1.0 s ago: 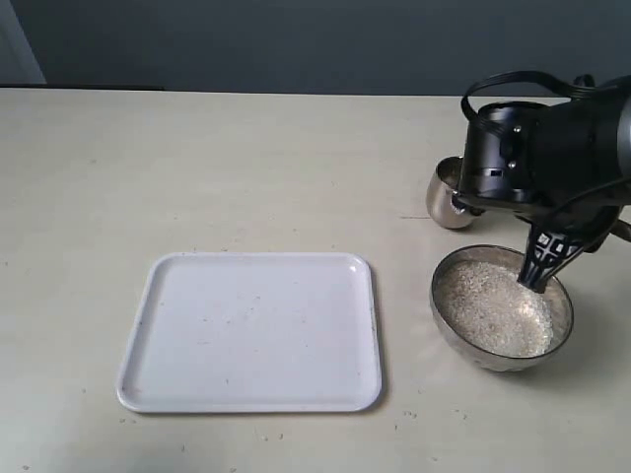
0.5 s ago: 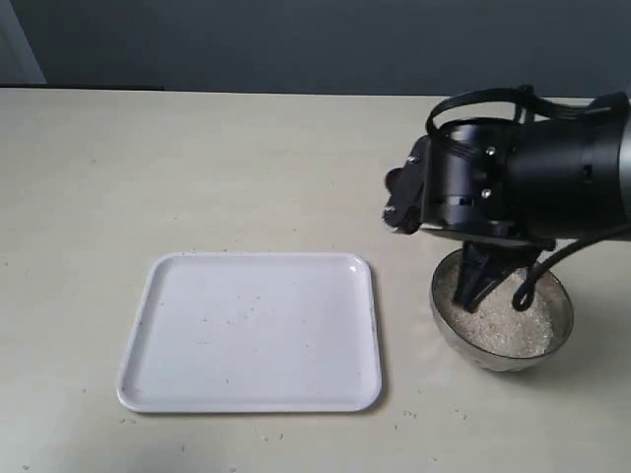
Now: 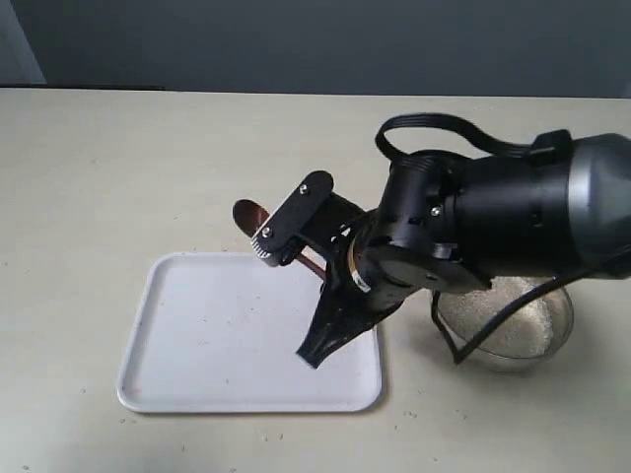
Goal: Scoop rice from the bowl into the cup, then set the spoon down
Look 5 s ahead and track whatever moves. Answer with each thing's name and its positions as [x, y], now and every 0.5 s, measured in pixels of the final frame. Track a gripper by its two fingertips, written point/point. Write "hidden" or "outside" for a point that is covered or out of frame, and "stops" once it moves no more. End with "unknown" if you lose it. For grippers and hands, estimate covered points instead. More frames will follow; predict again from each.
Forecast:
reddish-brown wooden spoon: [300, 254] [266, 293] [269, 318] stops
robot's right gripper: [341, 300]/[352, 285] [303, 337]/[313, 321] [300, 359]/[322, 324] [319, 331]/[348, 289] [428, 262]/[429, 262] [520, 276]/[521, 275] [528, 160]/[528, 160] outside outside outside outside

